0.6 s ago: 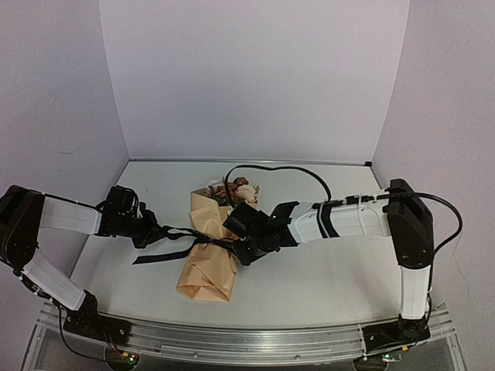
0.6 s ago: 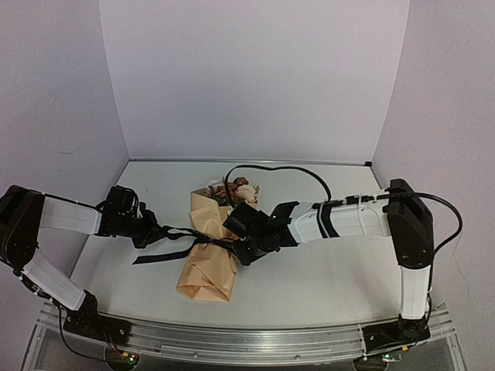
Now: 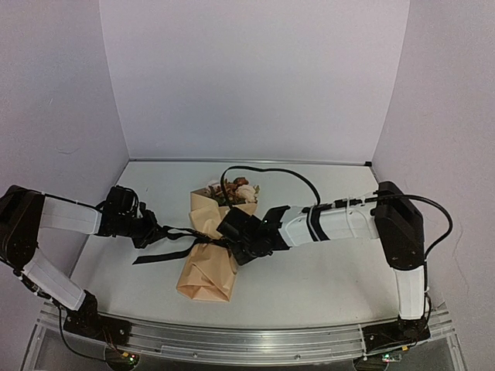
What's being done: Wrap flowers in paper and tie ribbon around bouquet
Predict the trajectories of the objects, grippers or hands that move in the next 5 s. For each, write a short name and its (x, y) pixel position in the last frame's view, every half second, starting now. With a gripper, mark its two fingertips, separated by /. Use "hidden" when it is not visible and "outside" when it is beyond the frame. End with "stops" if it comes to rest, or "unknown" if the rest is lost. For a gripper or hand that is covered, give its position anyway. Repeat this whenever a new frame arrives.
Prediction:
black ribbon: (189, 243) (192, 244) (194, 244) (194, 244) (195, 244) (193, 242) (193, 242) (195, 245) (196, 249) (209, 253) (214, 256)
left gripper: (166, 230)/(165, 234) (167, 232)/(166, 236) (167, 233)/(166, 238) (166, 234)/(165, 239) (166, 234)/(165, 239) (159, 231)/(158, 235) (155, 230)/(153, 234) (158, 234)/(156, 239) (160, 239)/(159, 243) (172, 247)/(171, 252) (167, 241)/(159, 250)
right gripper: (226, 242)/(228, 247) (233, 241)/(234, 246) (240, 240)/(240, 245) (248, 240)/(248, 243) (252, 239)/(252, 243) (250, 238)/(250, 242) (251, 239)/(251, 243) (257, 240)/(257, 244) (263, 242)/(263, 246) (275, 244)/(275, 248) (279, 251)/(280, 258)

